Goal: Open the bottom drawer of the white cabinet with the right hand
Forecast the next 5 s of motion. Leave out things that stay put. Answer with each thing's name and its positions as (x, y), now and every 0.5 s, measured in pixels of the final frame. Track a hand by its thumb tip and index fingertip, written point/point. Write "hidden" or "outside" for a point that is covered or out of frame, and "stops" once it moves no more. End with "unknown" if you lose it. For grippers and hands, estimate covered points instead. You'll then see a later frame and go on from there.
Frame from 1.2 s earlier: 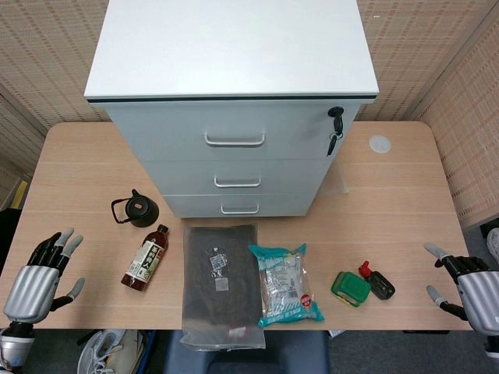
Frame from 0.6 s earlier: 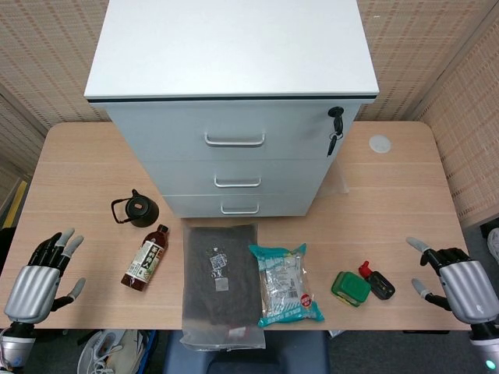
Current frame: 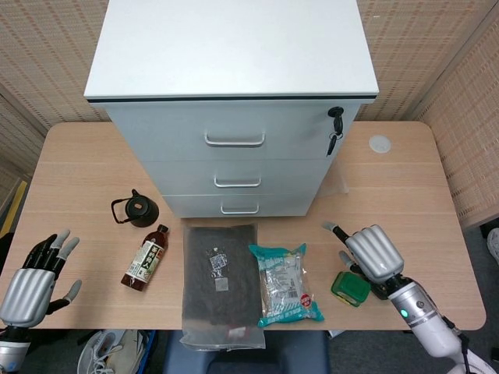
white cabinet drawer with handle: (239, 201) (239, 201) (239, 201) (239, 201) (239, 201) (239, 202) (239, 207) (239, 214) (240, 222) (240, 227) (240, 228)
right robot hand: (341, 253)/(324, 224) (297, 242)/(278, 217) (280, 235)/(262, 210) (271, 232)/(254, 209) (267, 235)/(251, 211) (267, 233)/(252, 210) (268, 240)/(252, 218) (272, 254)/(254, 232) (272, 271)/(254, 249) (272, 285)/(252, 263) (306, 280)/(286, 255)

